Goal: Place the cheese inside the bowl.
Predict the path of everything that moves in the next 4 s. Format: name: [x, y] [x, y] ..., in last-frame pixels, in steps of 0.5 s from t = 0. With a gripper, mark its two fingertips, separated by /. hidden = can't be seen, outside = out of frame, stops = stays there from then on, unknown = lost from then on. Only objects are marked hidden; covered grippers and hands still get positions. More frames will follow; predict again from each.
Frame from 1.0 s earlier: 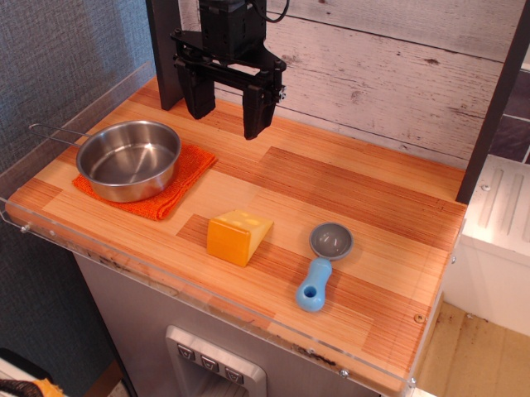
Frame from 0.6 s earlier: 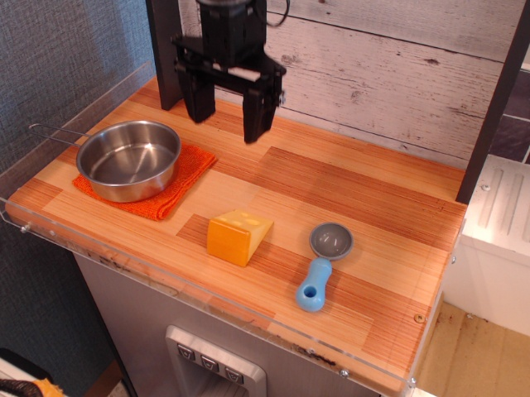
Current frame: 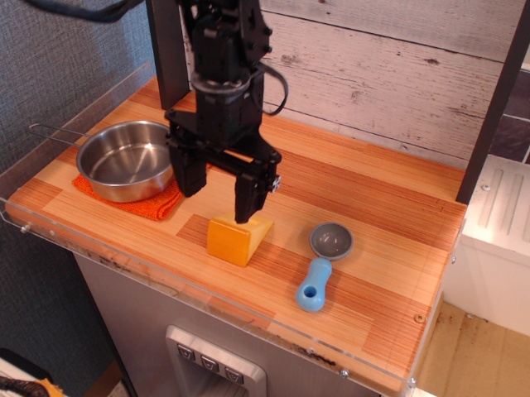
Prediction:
yellow cheese wedge: [238, 236] [238, 236] [242, 238] [220, 181] [134, 93] [124, 114] [126, 144] [125, 157] [123, 170]
black robot gripper: [192, 193]/[245, 219] [202, 216]/[254, 242] [217, 237]/[260, 259] [193, 181]/[239, 202] [105, 94]/[152, 111] [95, 110]/[142, 125] [104, 120]/[156, 136] [128, 127]/[178, 144] [151, 134]/[201, 153]

